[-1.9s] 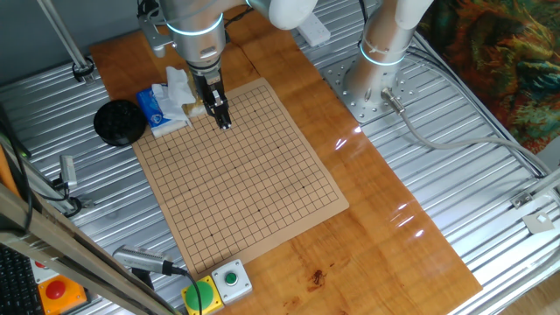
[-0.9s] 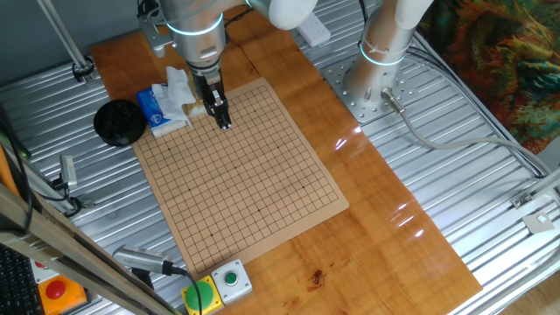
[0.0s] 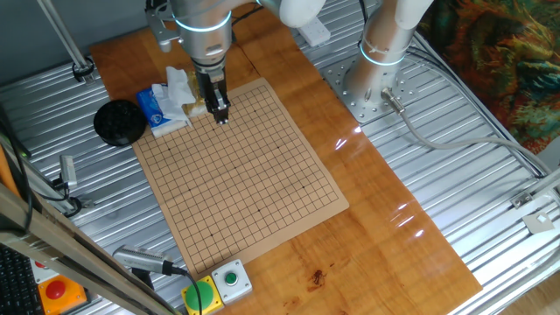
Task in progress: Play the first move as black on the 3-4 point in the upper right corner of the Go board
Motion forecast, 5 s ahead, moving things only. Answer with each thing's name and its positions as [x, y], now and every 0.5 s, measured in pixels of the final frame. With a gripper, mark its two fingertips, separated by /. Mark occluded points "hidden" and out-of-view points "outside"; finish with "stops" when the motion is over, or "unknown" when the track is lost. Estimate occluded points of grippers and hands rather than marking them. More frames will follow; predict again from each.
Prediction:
gripper: [219, 123]/[212, 108] [216, 116]/[216, 115] [215, 116]/[215, 116] [215, 116]/[215, 116] [207, 115]/[207, 115] [195, 110]/[195, 110] [176, 101]/[176, 101] [157, 101]/[157, 101] [144, 103]/[144, 103] [130, 107]/[130, 107] [122, 108]/[122, 108]

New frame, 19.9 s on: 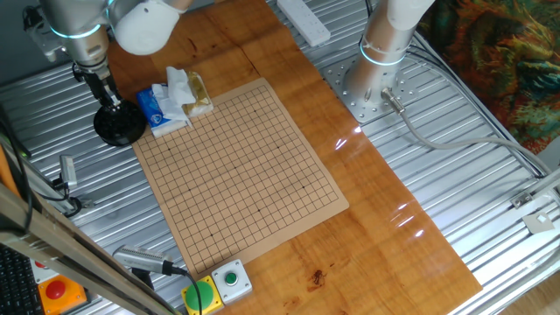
black Go stone: [116, 109] [115, 107] [115, 107] [124, 120] [148, 134] [170, 147] stops
gripper: [114, 113]/[114, 112] [113, 111]/[113, 110] [114, 111]/[113, 110] [118, 117]/[118, 116] [144, 133]/[144, 132] [168, 145]/[167, 145] stops

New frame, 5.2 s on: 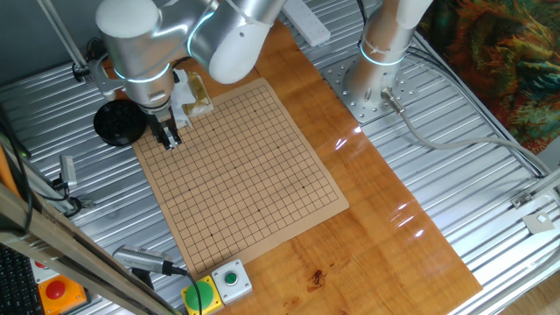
black Go stone: [172, 147] [171, 163] [176, 202] [189, 229] [200, 241] [209, 250] [214, 251] [219, 251] stops
gripper: [169, 147]/[169, 146] [169, 159]/[168, 158] [172, 198]/[171, 197] [187, 227]/[187, 225] [197, 237]/[196, 236] [208, 242]/[208, 241] [214, 239]/[213, 238] [216, 243]/[216, 242] stops

